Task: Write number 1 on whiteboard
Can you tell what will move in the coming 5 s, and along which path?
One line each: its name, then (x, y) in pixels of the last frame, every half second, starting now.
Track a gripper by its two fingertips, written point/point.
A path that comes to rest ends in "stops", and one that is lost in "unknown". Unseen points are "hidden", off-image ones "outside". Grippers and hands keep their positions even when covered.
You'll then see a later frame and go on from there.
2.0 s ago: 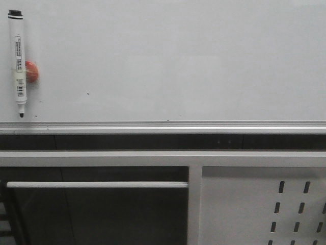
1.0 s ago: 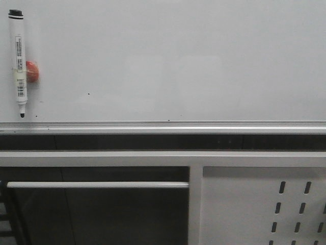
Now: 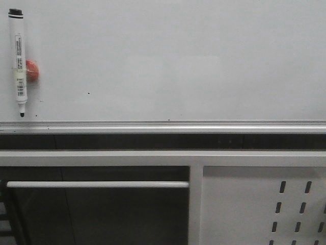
white marker with red magnet: (19, 62) (19, 62) (19, 62) (19, 62) (19, 62) (19, 62) (19, 62) (22, 65) (28, 70) (53, 82) (83, 96)
robot's left gripper: outside outside outside outside outside outside (1, 111)/(23, 116) (14, 86)/(35, 89) (30, 91)/(36, 92) (66, 96)/(71, 99) (85, 124)/(87, 131)

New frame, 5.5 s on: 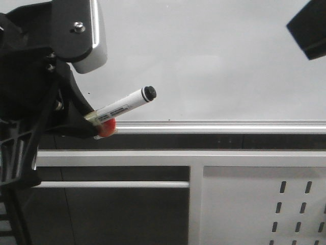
white marker with red magnet: (113, 110) (141, 91) (164, 65) (186, 54) (193, 55) (193, 55) (207, 43) (232, 24) (257, 6) (310, 16) (324, 11)
robot's left gripper: (88, 123)/(88, 131) (121, 103)/(122, 111) (143, 84)/(145, 92) (160, 76)/(162, 84) (161, 78)/(162, 86) (162, 62)/(165, 78) (139, 49)/(152, 88) outside/(75, 1) (26, 12)/(26, 12) (26, 43)/(26, 43) (24, 19)/(24, 19)
robot's right gripper: (314, 17)/(320, 28) (245, 36)/(266, 52) (233, 7)/(254, 28) (220, 10)/(242, 31) (224, 14)/(238, 27) (227, 15)/(234, 21) (234, 2)/(241, 6) outside outside outside outside

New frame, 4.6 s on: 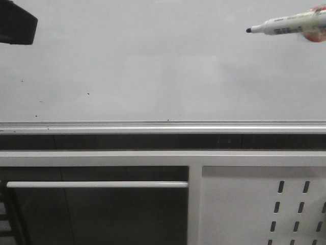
white marker with red magnet: (322, 19) (325, 11) (304, 7) hidden hidden (247, 51) (249, 51) (229, 50) (164, 57) (134, 49) (133, 54)
robot's left gripper: (24, 32)/(24, 32) (24, 19)/(24, 19) (20, 19)/(20, 19) (16, 20)/(16, 20) (15, 19)/(15, 19) (15, 19)/(15, 19) (19, 17)/(19, 17) outside (88, 8)/(92, 36) (70, 49)/(74, 84) (80, 59)/(81, 98)
robot's right gripper: outside outside outside outside outside (287, 39)/(295, 37) (299, 17)/(307, 17) (294, 34)/(299, 34) (208, 25)/(216, 26) outside (180, 10)/(189, 13)

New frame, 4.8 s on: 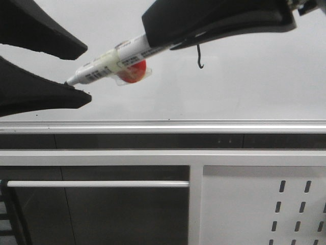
white marker with red magnet: (133, 53) (133, 56) (131, 58) (129, 61) (129, 58) (129, 58) (105, 39) (73, 23) (30, 10) (38, 29) (52, 47)
robot's left gripper: (74, 57)/(77, 94) (80, 64)/(81, 91) (79, 65)/(80, 89) (79, 67)/(80, 87) (79, 72)/(80, 81) (79, 72)/(80, 81) (75, 70)/(75, 78) (42, 54)/(47, 57) (13, 21)/(19, 20) (34, 86)/(41, 86) (36, 96)/(43, 96)
robot's right gripper: (182, 6)/(191, 9) (181, 9)/(189, 12) (178, 13)/(187, 16) (177, 13)/(186, 17) (178, 12)/(187, 15) (177, 10)/(186, 14) outside outside outside outside outside

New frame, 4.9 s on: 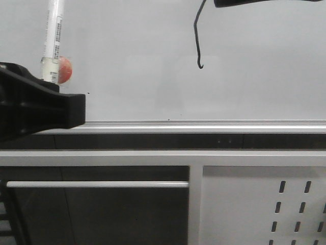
white marker with red magnet: (52, 49) (52, 34) (52, 27) (51, 22) (57, 20) (68, 22) (80, 24) (103, 29) (106, 31) (103, 30) (104, 28)
robot's left gripper: (38, 96)/(45, 97) (41, 80)/(48, 80) (43, 56)/(50, 55) (40, 54)/(47, 53) (40, 44)/(47, 43) (46, 50)/(52, 49) (68, 44)/(74, 43) (104, 63)/(109, 61) (101, 63)/(106, 62) (94, 62)/(98, 62) (96, 63)/(101, 62)

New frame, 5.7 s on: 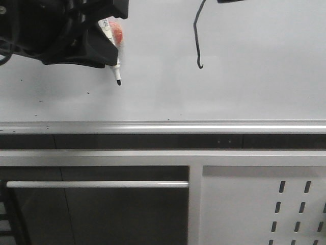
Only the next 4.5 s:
white marker with red magnet: (104, 27) (101, 28) (97, 30) (93, 32) (91, 35) stops
robot's left gripper: (105, 58)/(109, 56) (107, 63)/(111, 62) (98, 65)/(102, 63) (97, 65)/(103, 63) (88, 66)/(106, 59) (93, 55)/(111, 45) (59, 52)/(68, 46) outside stops

